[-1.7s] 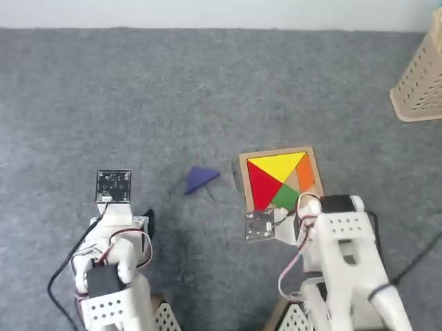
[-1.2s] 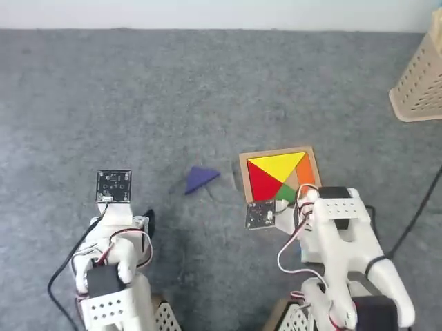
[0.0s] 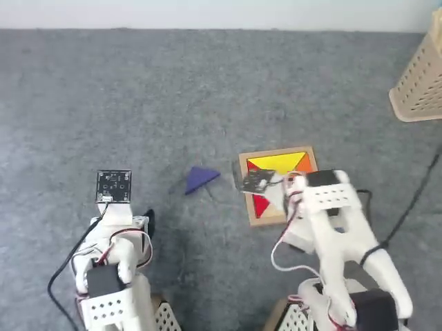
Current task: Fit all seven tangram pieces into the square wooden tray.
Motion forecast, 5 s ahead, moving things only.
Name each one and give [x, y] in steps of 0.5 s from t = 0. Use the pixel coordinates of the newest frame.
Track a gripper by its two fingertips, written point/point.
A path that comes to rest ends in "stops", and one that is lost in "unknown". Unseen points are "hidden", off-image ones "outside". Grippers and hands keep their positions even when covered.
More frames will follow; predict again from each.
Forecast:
small blue triangle: hidden hidden hidden hidden hidden hidden hidden hidden [303, 247] [300, 238] hidden
right gripper: [300, 243]/[309, 228] [301, 245]/[308, 229] [301, 247]/[307, 231] [301, 248]/[307, 232] [298, 250]/[304, 233] [297, 250]/[302, 233] [299, 250]/[301, 233] [303, 250]/[304, 234] [310, 253]/[309, 236] [305, 247]/[305, 230] [295, 241]/[304, 227]

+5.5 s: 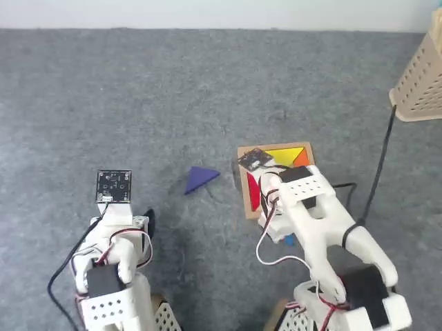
small blue triangle: [288, 237] [286, 235] [289, 232] [299, 223] [283, 205] [274, 200] [268, 199] stops
right gripper: [282, 235]/[294, 226] [278, 232]/[294, 227] [281, 227]/[297, 224] [291, 218]/[307, 217] [275, 200]/[292, 198] [266, 194]/[283, 195] [261, 192]/[277, 196] [257, 191]/[272, 196] [258, 196]/[273, 192] stops

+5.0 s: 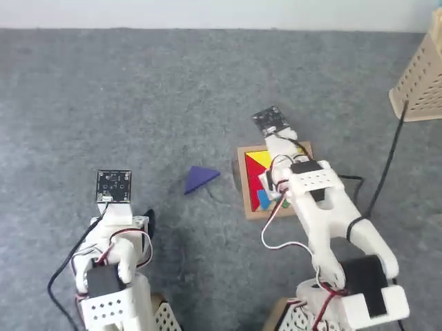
right gripper: [258, 197]/[274, 191] [259, 198]/[274, 192] [261, 202]/[276, 196] [264, 207]/[278, 200] [266, 211]/[279, 203] [265, 214]/[277, 206] [264, 216]/[275, 207] [263, 214]/[274, 205] [262, 211]/[272, 203] [266, 204]/[276, 198] [268, 205]/[278, 201]

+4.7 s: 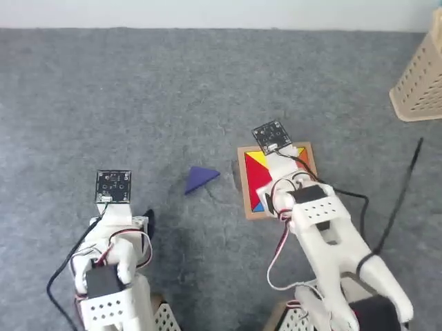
purple triangle: [200, 179] [200, 179] [200, 179] hidden hidden hidden hidden hidden hidden [221, 146] [272, 156]
right gripper: [268, 205]/[278, 201] [268, 205]/[278, 201] [262, 183]/[274, 177] [231, 187]/[235, 173] [206, 190]/[202, 170] [203, 189]/[198, 168] [205, 188]/[200, 168] [205, 186]/[201, 168] [199, 185]/[203, 168] [215, 160]/[227, 146] [269, 164]/[284, 153]

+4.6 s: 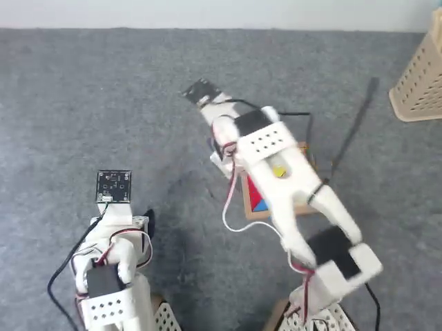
purple triangle: [221, 146] [284, 159] [348, 172] [383, 186] [374, 203] [367, 216] [367, 219] stops
right gripper: [220, 154]/[233, 141] [282, 166]/[297, 157] [343, 178]/[361, 173] [378, 191]/[396, 187] [370, 206]/[388, 200] [364, 217]/[382, 211] [363, 214]/[381, 215] [361, 210]/[379, 220] [364, 208]/[382, 221] [360, 210]/[378, 222] [359, 212]/[376, 223]

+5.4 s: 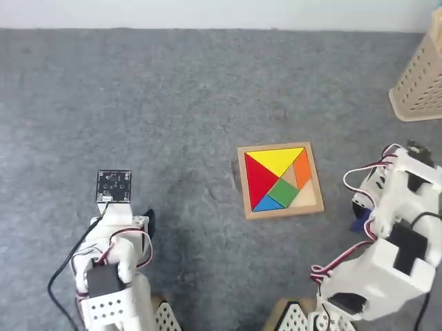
purple triangle: [366, 222] [356, 213] [346, 205] [320, 191] [307, 197] stops
right gripper: [359, 212]/[376, 223] [348, 203]/[365, 212] [337, 195]/[355, 201] [309, 181]/[328, 187] [297, 189]/[315, 194] [294, 190]/[311, 195] [291, 185]/[309, 193] [291, 187]/[312, 196] [293, 188]/[314, 197] [299, 191]/[320, 199] [306, 171]/[325, 179]

